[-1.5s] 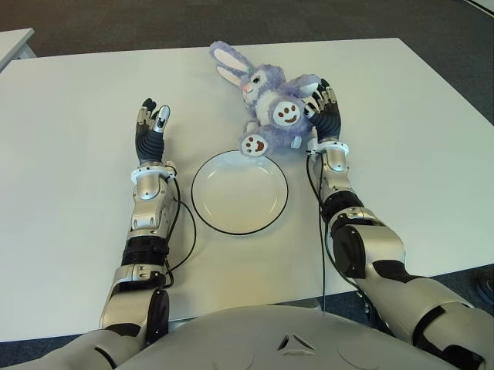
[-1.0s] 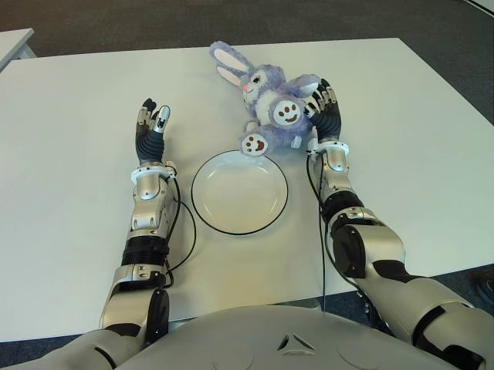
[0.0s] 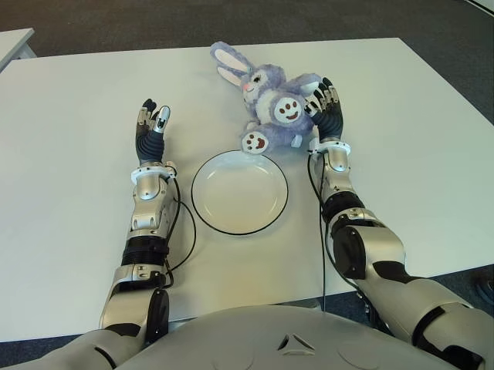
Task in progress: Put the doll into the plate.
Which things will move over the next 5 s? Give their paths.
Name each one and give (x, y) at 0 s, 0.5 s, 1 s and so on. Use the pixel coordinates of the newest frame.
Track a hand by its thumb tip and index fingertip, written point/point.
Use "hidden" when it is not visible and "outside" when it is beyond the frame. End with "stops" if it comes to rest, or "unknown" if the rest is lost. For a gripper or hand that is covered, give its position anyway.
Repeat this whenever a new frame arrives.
right robot hand: (305, 101)/(325, 79) (306, 99)/(328, 77) (307, 97)/(331, 76) (308, 95)/(333, 73) (309, 94)/(335, 72) (311, 92)/(336, 69) (311, 87)/(335, 61) (312, 83)/(333, 53) (314, 77)/(335, 46) (317, 71)/(340, 38) (320, 66)/(343, 31)

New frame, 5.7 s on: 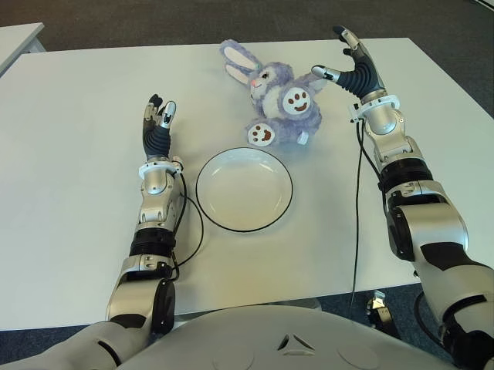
right robot hand: (313, 69)/(335, 29) (307, 76)/(327, 32) (303, 84)/(317, 39) (300, 84)/(314, 40) (299, 88)/(312, 42) (296, 89)/(307, 42) (288, 91)/(298, 43) (279, 91)/(289, 47) (273, 91)/(282, 51) (270, 92)/(277, 55) (270, 93)/(278, 56)

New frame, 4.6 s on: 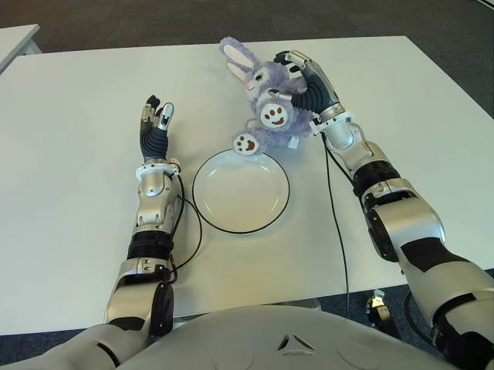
right robot hand: (269, 92)/(276, 55) (271, 93)/(278, 56) (272, 94)/(280, 57) (275, 96)/(283, 58) (278, 97)/(288, 61) (282, 99)/(292, 63) (283, 98)/(293, 65) (284, 95)/(293, 68) (284, 91)/(290, 68) (283, 88)/(288, 68) (283, 86)/(286, 68)

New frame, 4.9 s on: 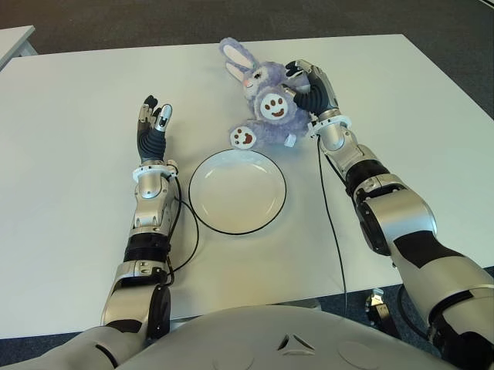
right robot hand: (283, 86)/(286, 67) (285, 84)/(286, 71) (288, 81)/(286, 74) (289, 80)/(286, 76) (288, 79)/(285, 76) (290, 78)/(287, 75) (292, 78)/(288, 74) (293, 76)/(289, 73) (293, 76)/(289, 73) (290, 80)/(287, 75) (288, 85)/(285, 79)

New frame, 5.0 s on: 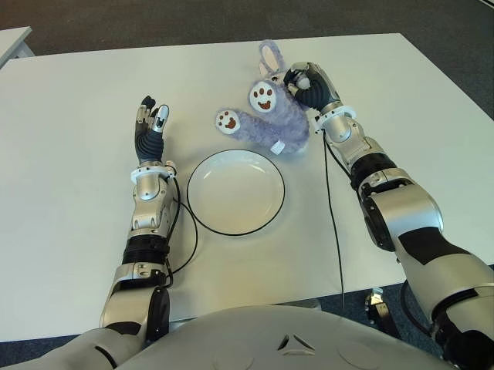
right robot hand: (288, 85)/(285, 79) (289, 89)/(287, 81) (290, 92)/(288, 83) (292, 96)/(290, 86) (292, 97)/(290, 86) (291, 98)/(289, 85) (288, 101)/(285, 80) (287, 106)/(284, 75) stops

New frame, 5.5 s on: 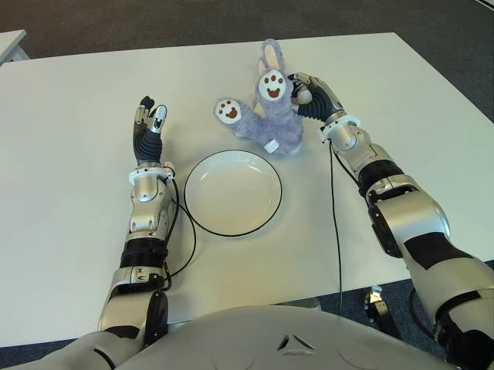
right robot hand: (289, 106)/(288, 77) (295, 107)/(295, 78) (301, 108)/(303, 78) (303, 107)/(304, 76) (301, 106)/(302, 73) (300, 104)/(304, 72) (299, 103)/(307, 70) (298, 103)/(308, 70) (297, 105)/(305, 72) (295, 110)/(298, 80) (289, 109)/(291, 81)

